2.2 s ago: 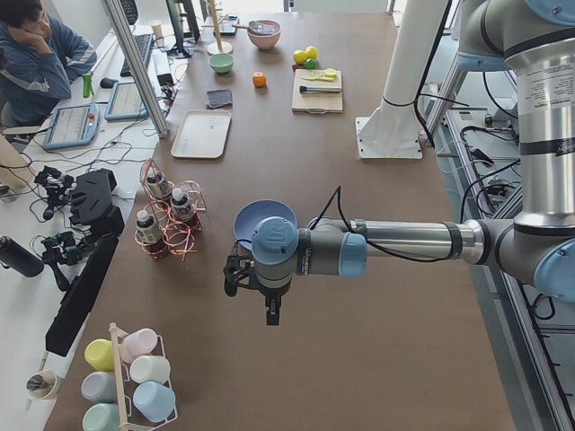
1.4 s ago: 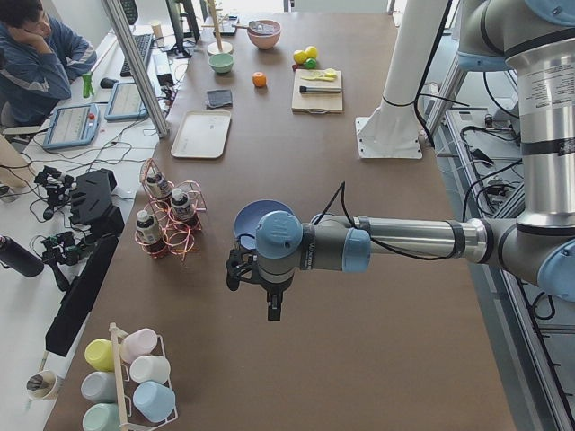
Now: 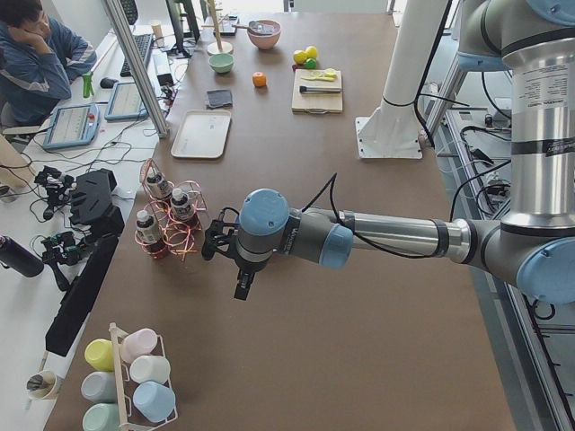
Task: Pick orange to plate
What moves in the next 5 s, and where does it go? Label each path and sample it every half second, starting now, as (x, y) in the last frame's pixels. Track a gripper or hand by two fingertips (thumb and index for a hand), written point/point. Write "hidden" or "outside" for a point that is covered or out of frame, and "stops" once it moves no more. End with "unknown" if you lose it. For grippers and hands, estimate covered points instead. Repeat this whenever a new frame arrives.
blue plate: hidden hidden (265, 226) (265, 226) (265, 226) (265, 222) (264, 212) (262, 188) (257, 151) (260, 134) (266, 132)
robot's left gripper: (242, 292)/(251, 260) (231, 281)/(245, 251) (237, 267)/(249, 240) (249, 262)/(256, 237) (253, 265)/(259, 242) (259, 257)/(263, 240) (262, 246)/(263, 243) (249, 210)/(249, 210) (247, 170)/(247, 169) (264, 153)/(264, 152) (267, 150)/(267, 149)
robot's right gripper: (291, 7)/(290, 0) (288, 4)/outside (281, 14)/(279, 7) (277, 29)/(277, 22) stops

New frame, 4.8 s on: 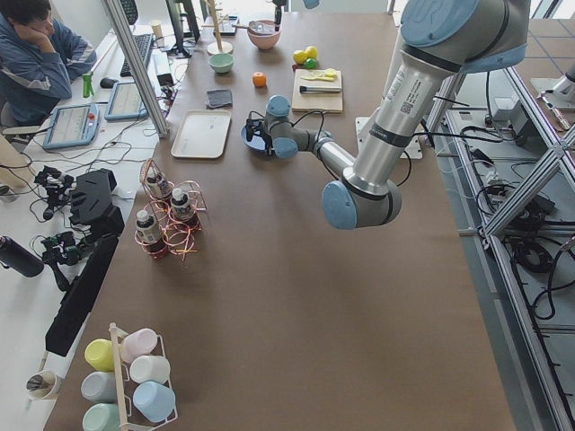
orange: (260, 79) (260, 79) (260, 79) (260, 79) (260, 79) (260, 79) (260, 79) (260, 79) (260, 79) (262, 87) (265, 102)
person's hand: (21, 26)/(10, 23) (20, 27)/(10, 25) (20, 28)/(9, 26) (20, 29)/(9, 27) (20, 29)/(9, 27) (20, 28)/(10, 26) (21, 27)/(11, 25) (23, 26)/(12, 22) (26, 24)/(16, 20) (28, 23)/(22, 19) (30, 22)/(30, 17)
robot's left gripper: (267, 153)/(267, 153) (269, 145)/(269, 144) (265, 152)/(266, 138) (238, 185)/(243, 164) (214, 237)/(227, 211) (221, 281)/(237, 252) (227, 285)/(242, 255) (227, 284)/(243, 254) (229, 286)/(244, 256) (229, 287)/(244, 257) (233, 292)/(247, 261)
robot's right gripper: (276, 30)/(275, 23) (275, 30)/(275, 24) (273, 31)/(272, 24) (263, 41)/(263, 33) (257, 57)/(257, 47) (256, 69)/(256, 58) (257, 80)/(257, 70) (258, 83)/(258, 73) (259, 85)/(259, 75) (257, 85)/(258, 77) (256, 101)/(260, 92)

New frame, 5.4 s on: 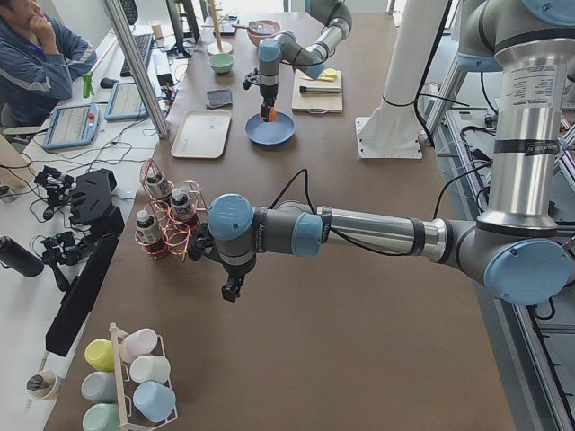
orange: (269, 114) (270, 119) (271, 123) stops
robot's left gripper: (237, 294)/(250, 264) (241, 297)/(254, 266) (244, 300)/(256, 268) (260, 319)/(270, 286) (266, 332)/(275, 298) stops
robot's right gripper: (266, 121)/(270, 111) (269, 130)/(274, 119) (268, 130)/(273, 117) (252, 110)/(257, 98) (241, 62)/(243, 51) (259, 19)/(256, 10) (279, 6)/outside (284, 5)/outside stops

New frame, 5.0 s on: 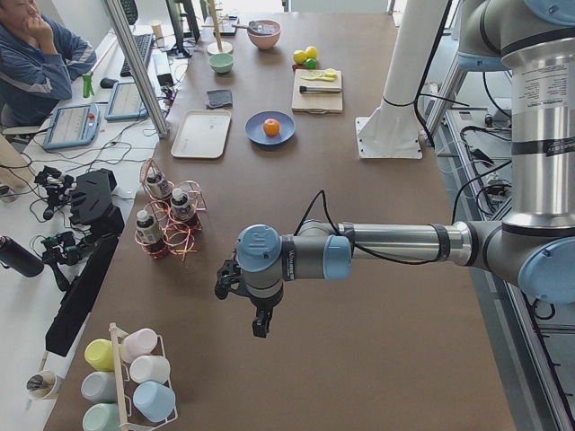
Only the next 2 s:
person's hand: (28, 23)/(31, 17) (28, 23)/(31, 17) (38, 36)/(42, 33) (54, 56)/(59, 57) (70, 76)/(76, 81)

